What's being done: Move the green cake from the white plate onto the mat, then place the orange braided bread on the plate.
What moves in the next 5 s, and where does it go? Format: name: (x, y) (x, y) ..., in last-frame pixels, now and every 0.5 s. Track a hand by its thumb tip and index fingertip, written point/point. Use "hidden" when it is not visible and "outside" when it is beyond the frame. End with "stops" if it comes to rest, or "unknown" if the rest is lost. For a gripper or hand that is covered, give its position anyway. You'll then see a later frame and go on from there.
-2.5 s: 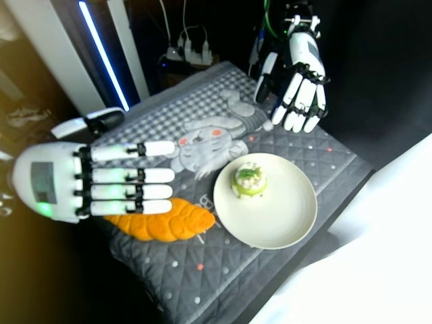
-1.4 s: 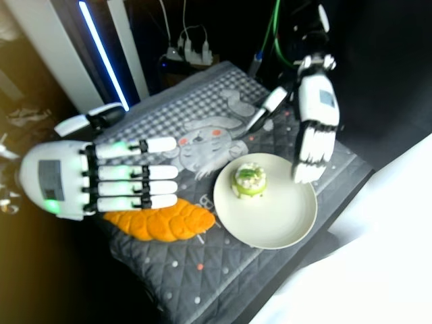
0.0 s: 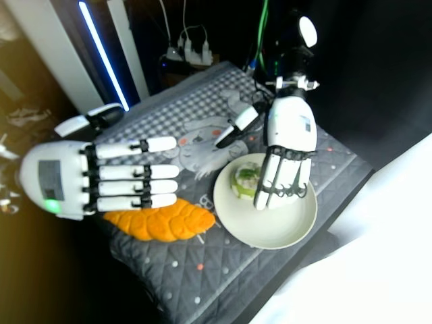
green cake: (248, 180) (246, 180) (247, 173) (260, 153) (245, 139) (230, 124) (218, 114) (212, 118) stops
white plate: (265, 201) (264, 200) (261, 194) (261, 193) (261, 193) (261, 193) (261, 193) (261, 193) (261, 194) stops
left hand: (124, 111)/(176, 142) (123, 110)/(175, 139) (123, 110)/(176, 139) (124, 110)/(177, 140) (124, 109)/(178, 139) (124, 109)/(179, 138) (125, 108)/(180, 138) (126, 111)/(180, 141) (125, 114)/(179, 143) (126, 129)/(178, 163) (130, 160)/(180, 211)
right hand: (217, 146)/(259, 208) (222, 154)/(253, 206) (230, 160)/(252, 186) (239, 142)/(265, 164) (227, 127)/(248, 150) (216, 111)/(231, 136) (205, 100)/(216, 126) (199, 99)/(209, 136) (197, 90)/(210, 143) (203, 82)/(220, 133) (208, 72)/(226, 115)

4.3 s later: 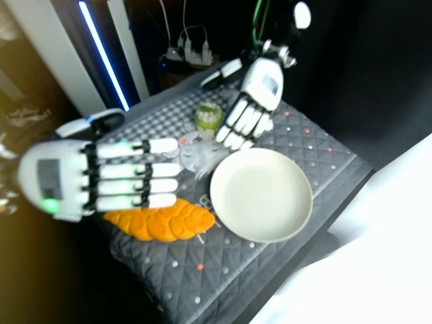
orange braided bread: (160, 219) (160, 219) (160, 219) (161, 218) (159, 218) (153, 210) (148, 202) (152, 192) (194, 171) (229, 163) (227, 202)
left hand: (124, 116)/(178, 144) (128, 148)/(179, 192) (133, 174)/(182, 229) (138, 183)/(186, 225) (139, 198)/(182, 228) (129, 192)/(172, 219) (118, 186)/(162, 209) (120, 177)/(163, 197) (170, 157)/(210, 172) (225, 149)/(259, 158) (219, 189)/(260, 206)
right hand: (201, 86)/(218, 140) (206, 76)/(224, 122) (210, 66)/(228, 104) (210, 59)/(223, 90) (211, 62)/(220, 91) (212, 64)/(222, 92) (213, 66)/(224, 94) (213, 67)/(225, 95) (210, 69)/(220, 94) (203, 66)/(212, 93) (194, 68)/(196, 92)

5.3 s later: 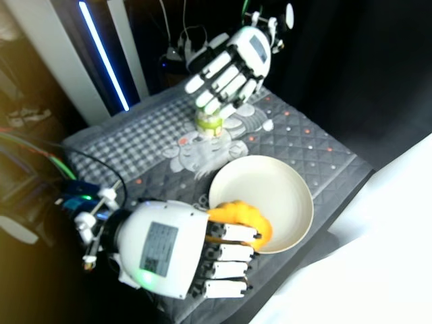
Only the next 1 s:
orange braided bread: (225, 226) (238, 222) (246, 211)
left hand: (215, 213)/(261, 236) (229, 210)/(302, 239) (227, 174)/(305, 204)

